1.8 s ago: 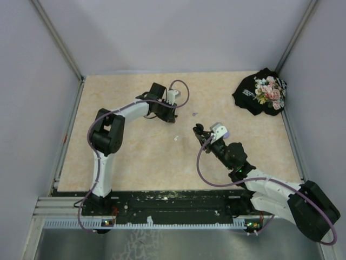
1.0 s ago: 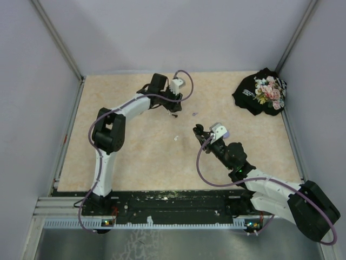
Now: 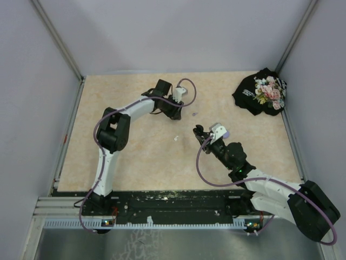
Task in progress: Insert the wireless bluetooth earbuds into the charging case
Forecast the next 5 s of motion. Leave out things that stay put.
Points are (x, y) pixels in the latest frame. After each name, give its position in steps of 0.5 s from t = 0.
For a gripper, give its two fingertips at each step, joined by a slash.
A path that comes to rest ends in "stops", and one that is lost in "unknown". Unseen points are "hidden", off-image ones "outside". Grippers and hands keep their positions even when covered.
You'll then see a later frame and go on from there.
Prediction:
black charging case: (198, 130) (198, 130) (198, 130) (198, 130) (193, 131) (184, 123) (181, 118) (180, 116) stops
robot's left gripper: (176, 115)/(180, 119) (176, 116)/(179, 118) (176, 116)/(178, 118) (175, 118)/(176, 119) (166, 127)/(167, 128) (166, 111)/(167, 112) (171, 109)/(172, 110) (177, 110)/(178, 111) (179, 112)/(180, 113) (179, 115)/(181, 115) (178, 115)/(180, 117)
robot's right gripper: (197, 134)/(200, 132) (197, 134)/(200, 132) (197, 134)/(200, 132) (196, 135)/(199, 132) (192, 137)/(195, 134) (183, 128)/(185, 125) (179, 123)/(182, 121) (177, 121)/(180, 118) stops

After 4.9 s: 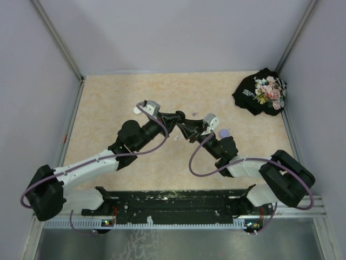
black charging case: (180, 116) (179, 116) (178, 117) (173, 122) (167, 128) (167, 129) (163, 133) (165, 137) (183, 139) (198, 151) (207, 156)
robot's left gripper: (178, 115)/(181, 117) (174, 114)/(180, 118) (166, 112)/(176, 118) (157, 109)/(170, 117) (159, 117)/(167, 128) (164, 124)/(169, 134) (164, 125)/(167, 137) (147, 118)/(158, 128) (127, 118)/(144, 124) (114, 120)/(133, 124) (108, 121)/(129, 123)
robot's right gripper: (176, 121)/(180, 118) (176, 122)/(179, 119) (176, 123)/(178, 119) (171, 128)/(173, 124) (166, 134)/(167, 130) (164, 134)/(165, 130) (162, 136)/(164, 132) (165, 139)/(167, 136) (183, 141)/(185, 140) (200, 151)/(203, 150) (206, 157)/(209, 158)

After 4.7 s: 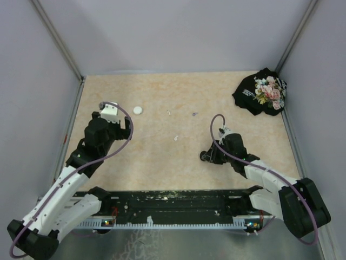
robot's right gripper: (203, 157)/(206, 157) (205, 157)/(215, 159) (209, 145)/(225, 148) (215, 135)/(231, 137) (214, 130)/(230, 133) (205, 135)/(220, 135) (209, 131)/(223, 131) (210, 132)/(224, 134) (210, 130)/(220, 132) (207, 130)/(218, 131) (206, 133)/(215, 132)

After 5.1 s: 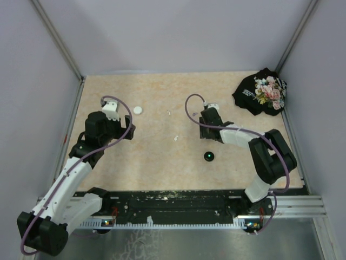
purple charging case: hidden (180, 131) (177, 133) (175, 135) (175, 134) (173, 133) (171, 135) (170, 139) (170, 142) stops
robot's left gripper: (116, 124)/(134, 126) (137, 124)/(150, 128) (153, 126)/(161, 129) (166, 133)/(172, 135) (171, 134)/(173, 135) (170, 135)/(170, 135) (167, 134)/(167, 134) (167, 140)/(167, 140) (167, 141)/(167, 143) (164, 134)/(167, 140) (162, 127)/(166, 135)
robot's right gripper: (203, 134)/(212, 133) (181, 132)/(190, 128) (172, 138)/(180, 131) (170, 137)/(177, 129) (169, 138)/(176, 130) (167, 144)/(176, 131) (172, 148)/(177, 135) (169, 148)/(171, 138) (168, 147)/(169, 143) stops

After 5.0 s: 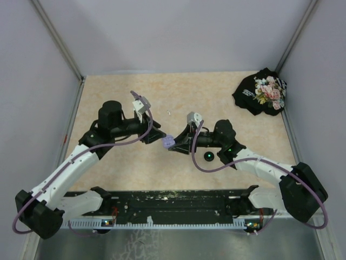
purple charging case: (168, 142) (169, 137) (169, 134) (168, 134) (166, 135) (164, 137) (162, 138) (161, 139) (161, 139) (152, 127) (144, 125)
robot's left gripper: (161, 126)/(166, 134) (158, 130)/(164, 140) (161, 134)/(164, 143) (164, 135)/(165, 142) (165, 138)/(165, 142) (163, 140)/(163, 142) (159, 141)/(160, 143) (160, 140)/(161, 144) (161, 142)/(161, 144) (153, 133)/(154, 134) (142, 128)/(144, 129)
robot's right gripper: (168, 148)/(168, 144) (168, 143)/(169, 139) (168, 139)/(168, 136) (167, 140)/(167, 136) (165, 143)/(165, 139) (164, 144)/(164, 139) (164, 144)/(164, 139) (164, 144)/(164, 141) (164, 144)/(164, 141) (169, 135)/(170, 131) (181, 113)/(185, 111)

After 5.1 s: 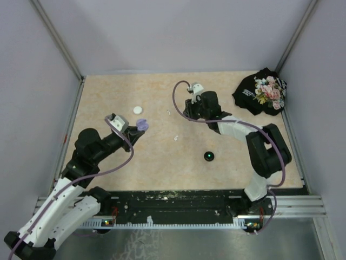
robot's right gripper: (184, 113)/(188, 111) (190, 112)/(194, 111) (191, 116)/(194, 115) (190, 125)/(193, 124) (188, 132)/(191, 130) (189, 132)/(193, 130) (190, 134)/(194, 132) (189, 135)/(192, 133) (188, 129)/(189, 128) stops

